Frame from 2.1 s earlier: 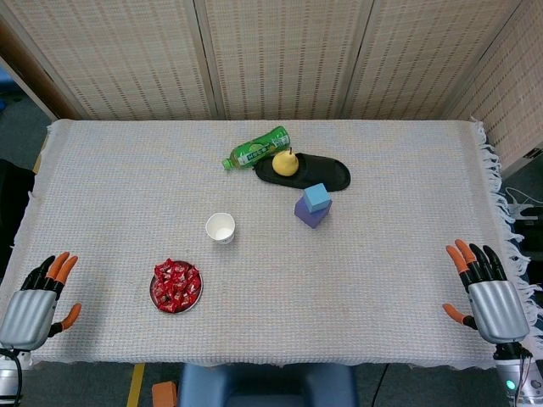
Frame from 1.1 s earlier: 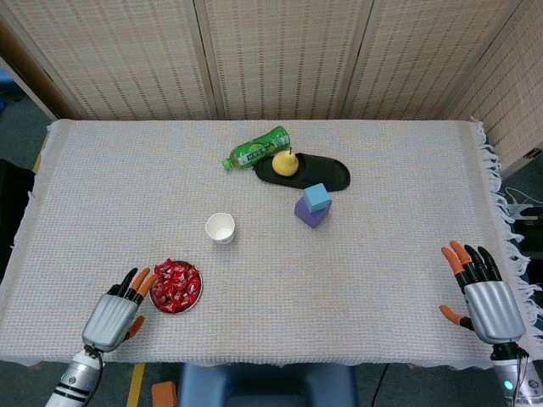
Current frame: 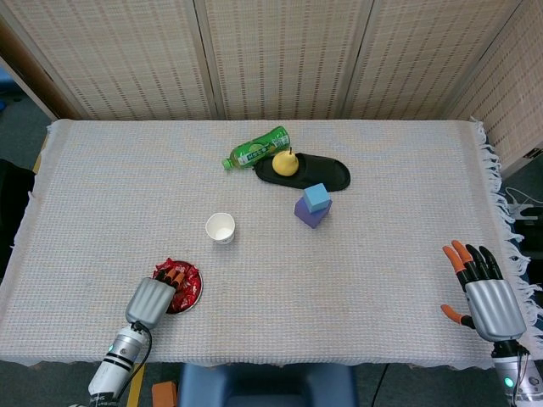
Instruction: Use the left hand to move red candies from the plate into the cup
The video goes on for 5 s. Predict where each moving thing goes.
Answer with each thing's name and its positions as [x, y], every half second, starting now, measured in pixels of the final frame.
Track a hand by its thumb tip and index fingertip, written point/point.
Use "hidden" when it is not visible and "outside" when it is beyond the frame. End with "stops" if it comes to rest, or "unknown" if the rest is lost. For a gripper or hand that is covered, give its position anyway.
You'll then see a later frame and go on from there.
red wrapped candy: [169, 273] hidden hidden hidden hidden [227, 235] [230, 223] [223, 230] stops
red wrapped candy: [175, 304] [180, 312] [169, 323] [169, 323] [169, 323] [169, 323] hidden [169, 323] stops
left robot hand: [170, 302]/[183, 274] [172, 301]/[182, 282] [173, 299]/[180, 283] [176, 291]/[179, 275] [193, 264]/[198, 247] [227, 239]/[232, 223] [233, 225]/[238, 209] [232, 226]/[234, 210] [232, 226]/[238, 206] [221, 248]/[234, 220] [186, 291]/[201, 256]
right robot hand: [441, 305]/[444, 247] [441, 306]/[443, 248] [441, 306]/[443, 248] [443, 307]/[444, 247] [448, 304]/[451, 245] [451, 302]/[457, 242] [455, 300]/[463, 241] [455, 301]/[462, 242] [456, 302]/[464, 242] [456, 303]/[464, 244] [449, 309]/[454, 249]

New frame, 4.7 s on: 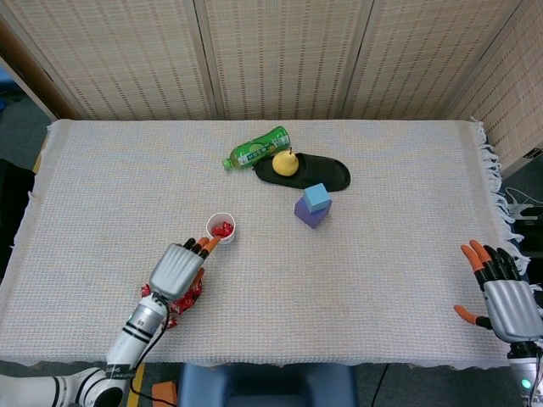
red wrapped candy: hidden [190, 273] [190, 273] hidden hidden hidden hidden hidden [182, 281] [204, 253] [225, 231]
left robot hand: [203, 269]/[219, 237] [171, 309]/[185, 272] [188, 309]/[205, 276] [187, 298]/[203, 265] [182, 297]/[193, 274] [180, 297]/[189, 280] [177, 297]/[185, 281] [175, 295]/[182, 279] [180, 283]/[183, 266] [201, 253]/[205, 235] [220, 230]/[225, 213]
right robot hand: [454, 306]/[462, 246] [445, 312]/[447, 252] [443, 313]/[444, 253] [445, 311]/[448, 252] [445, 311]/[448, 252] [445, 311]/[447, 251] [444, 312]/[446, 252] [444, 313]/[445, 253] [444, 312]/[447, 252] [449, 308]/[454, 248] [458, 304]/[467, 244]

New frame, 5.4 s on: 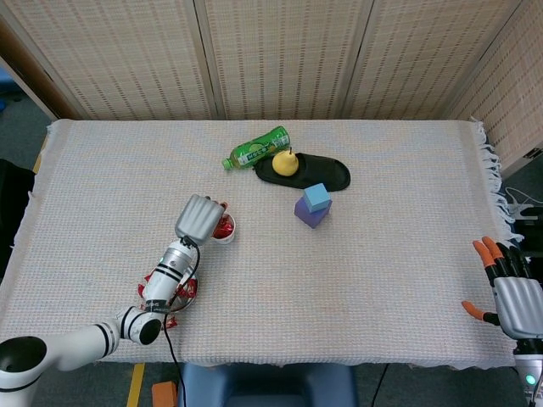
left robot hand: [221, 220]/[227, 205] [226, 227]/[231, 211] [227, 230]/[234, 212] [224, 236]/[235, 213] [191, 269]/[206, 241] [147, 313]/[156, 289] [143, 322]/[149, 301] [142, 321]/[145, 306] [140, 321]/[144, 309] [139, 323]/[141, 312] [136, 322]/[137, 308]
right robot hand: [462, 302]/[473, 242] [461, 303]/[472, 242] [460, 304]/[470, 244] [458, 306]/[468, 245] [452, 311]/[458, 250] [446, 317]/[449, 256] [444, 320]/[445, 259] [443, 321]/[444, 260] [442, 321]/[443, 260] stops

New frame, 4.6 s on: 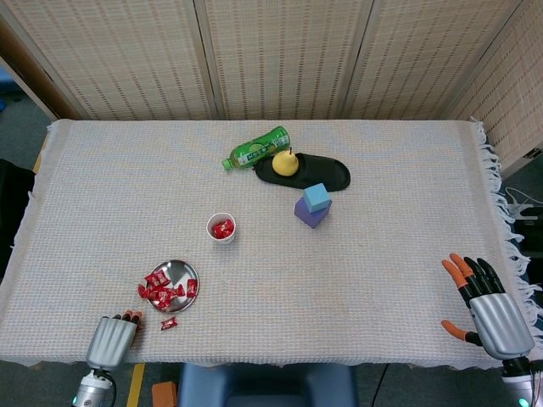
red wrapped candy: [137, 321] [134, 319] [160, 287] [188, 255] [211, 232] [224, 220] [225, 224] [222, 228] stops
left robot hand: [139, 323]/[140, 313] [135, 321]/[137, 307] [162, 291]/[164, 275] [190, 260]/[192, 242] [211, 237]/[215, 220] [225, 224]/[229, 208] [228, 225]/[232, 208] [229, 230]/[236, 210] [206, 275]/[219, 251] [162, 325]/[171, 301] [169, 333]/[178, 310]
right robot hand: [441, 321]/[442, 260] [440, 321]/[439, 259] [442, 316]/[443, 256] [448, 312]/[452, 251] [452, 307]/[460, 246] [456, 304]/[465, 244] [458, 305]/[467, 244] [455, 308]/[464, 247] [450, 313]/[456, 252] [449, 320]/[453, 258] [450, 323]/[454, 261]

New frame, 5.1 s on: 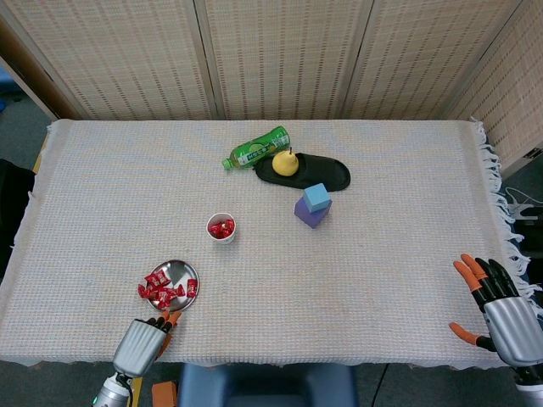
red wrapped candy: [169, 323] [169, 323] hidden hidden [161, 303] [174, 270] [211, 241] [230, 220] [224, 226] stops
left robot hand: [171, 335]/[180, 312] [169, 331]/[176, 313] [167, 328]/[172, 315] [161, 324]/[165, 310] [163, 309]/[167, 293] [178, 276]/[180, 259] [213, 246]/[217, 231] [233, 224]/[237, 210] [230, 232]/[237, 210] [203, 264]/[215, 235] [151, 302]/[162, 272]
right robot hand: [450, 324]/[454, 262] [449, 323]/[452, 261] [449, 323]/[452, 261] [445, 324]/[446, 262] [443, 322]/[444, 261] [445, 321]/[447, 259] [449, 316]/[454, 254] [453, 311]/[461, 249] [453, 312]/[459, 250] [449, 316]/[453, 255] [444, 319]/[445, 258]

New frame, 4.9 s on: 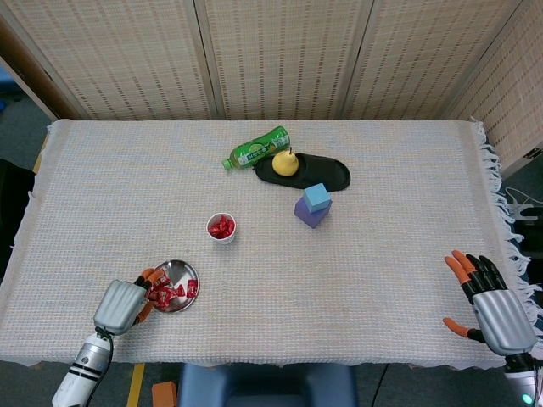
red wrapped candy: [147, 293] [147, 293] [147, 293] [145, 292] [143, 291] [150, 279] [199, 243] [218, 223] stops
left robot hand: [152, 303]/[163, 270] [147, 301]/[156, 276] [145, 301]/[153, 282] [146, 298]/[148, 284] [144, 297]/[146, 282] [153, 284]/[155, 270] [203, 249]/[207, 233] [222, 229]/[227, 212] [222, 227]/[230, 204] [200, 263]/[211, 237] [171, 295]/[182, 270]
right robot hand: [444, 319]/[445, 258] [444, 320]/[445, 259] [443, 319]/[444, 259] [443, 320]/[444, 259] [441, 320]/[442, 259] [442, 318]/[443, 257] [447, 314]/[451, 252] [451, 311]/[458, 249] [451, 309]/[457, 248] [447, 313]/[451, 252] [443, 318]/[445, 256]

